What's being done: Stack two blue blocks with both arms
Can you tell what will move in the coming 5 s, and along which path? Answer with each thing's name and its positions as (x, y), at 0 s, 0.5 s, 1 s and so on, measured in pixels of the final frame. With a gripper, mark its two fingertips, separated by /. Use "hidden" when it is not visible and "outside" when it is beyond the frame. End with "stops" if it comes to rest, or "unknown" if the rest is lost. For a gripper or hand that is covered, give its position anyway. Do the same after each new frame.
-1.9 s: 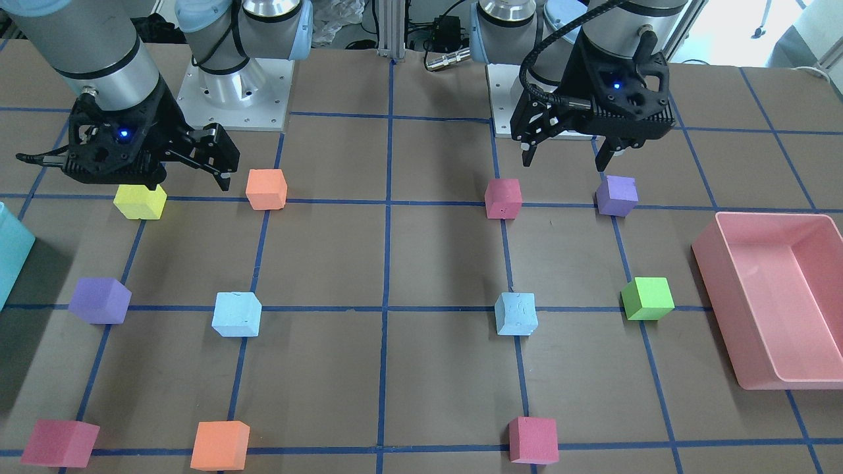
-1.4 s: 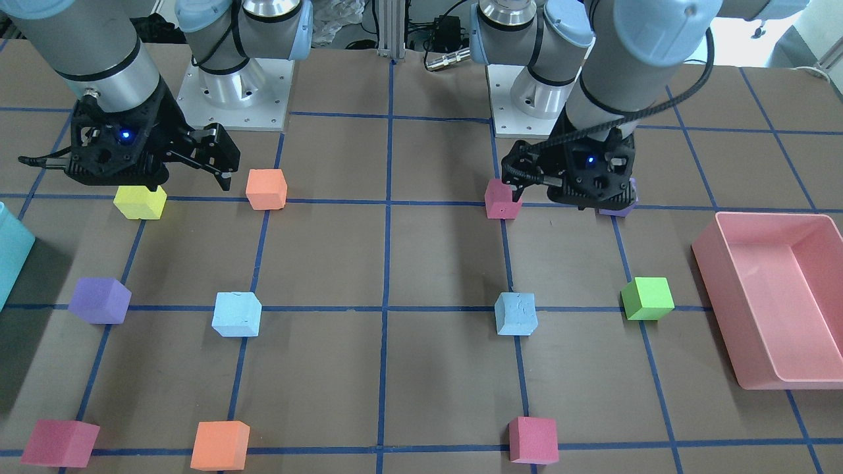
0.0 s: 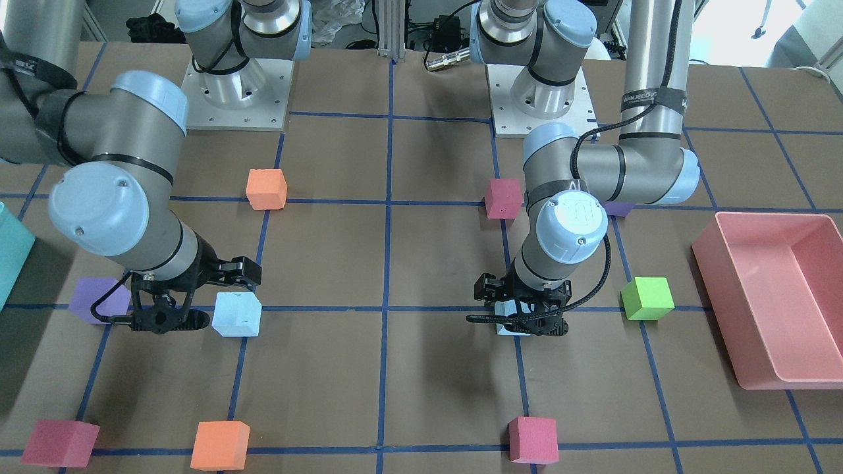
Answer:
light blue block: (237, 313) (238, 314) (238, 315) (241, 309) (243, 301) (262, 288) (312, 264) (362, 240) (383, 227) stops
robot's left gripper: (536, 308)/(488, 304) (538, 310)/(491, 306) (537, 311)/(492, 307) (535, 312)/(493, 308) (532, 312)/(495, 310) (526, 316)/(501, 314) (529, 320)/(505, 318) (531, 320)/(507, 318) (533, 317)/(508, 315) stops
robot's right gripper: (250, 284)/(194, 286) (254, 310)/(200, 311) (261, 306)/(210, 307) (260, 305)/(214, 305) (250, 308)/(220, 308) (288, 264)/(258, 261) (362, 218)/(336, 216) (393, 218)/(368, 217) (397, 216)/(373, 216) (397, 209)/(374, 209) (396, 207)/(373, 206)

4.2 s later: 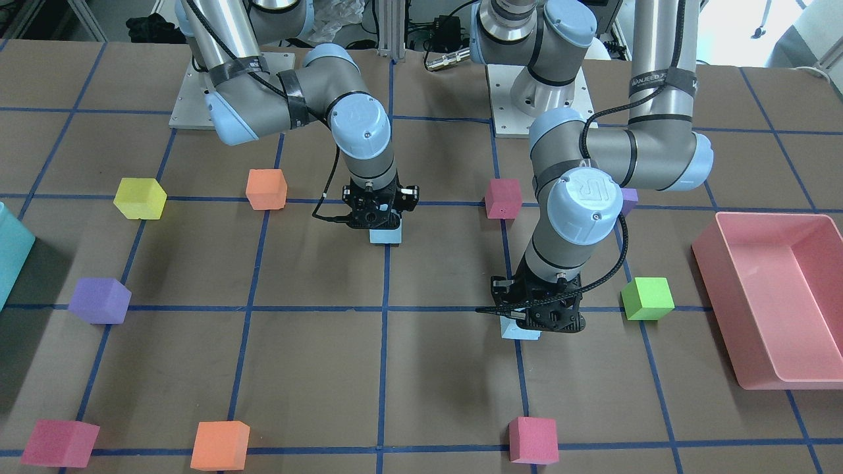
light blue block: (520, 317) (521, 316) (521, 314) (516, 306) (501, 294) (444, 257) (399, 227) (393, 218) (387, 210) (384, 205) (384, 203)
robot's left gripper: (534, 315)/(509, 313) (535, 312)/(510, 310) (535, 311)/(510, 309) (536, 309)/(511, 307) (518, 293)/(492, 291) (454, 251)/(429, 249) (404, 220)/(380, 219) (403, 205)/(380, 204) (398, 204)/(375, 203) stops
robot's right gripper: (398, 213)/(375, 213) (396, 207)/(373, 206) (397, 207)/(373, 206) (404, 209)/(361, 207) (379, 232)/(331, 227) (304, 253)/(249, 246) (251, 239)/(190, 230) (243, 222)/(179, 216) (230, 213)/(163, 214) (222, 191)/(155, 197) (224, 188)/(157, 193)

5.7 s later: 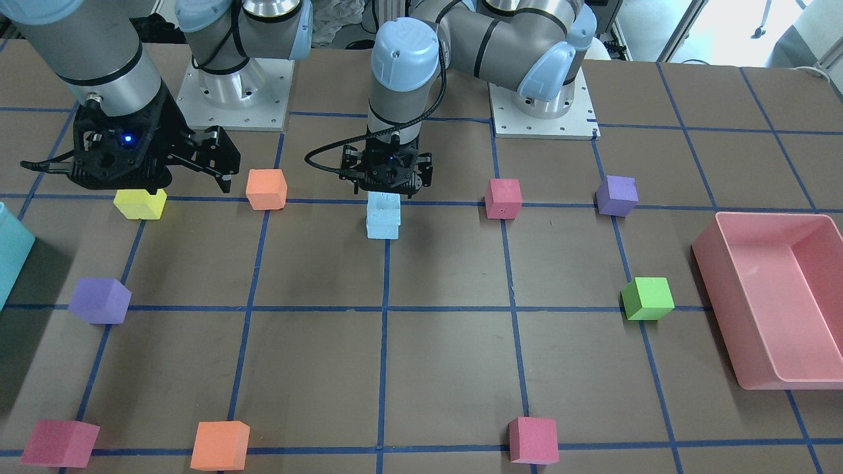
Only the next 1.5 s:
robot's left gripper: (408, 196)/(359, 192) (501, 198)/(445, 192) (598, 182)/(534, 178) (616, 173)/(549, 173)

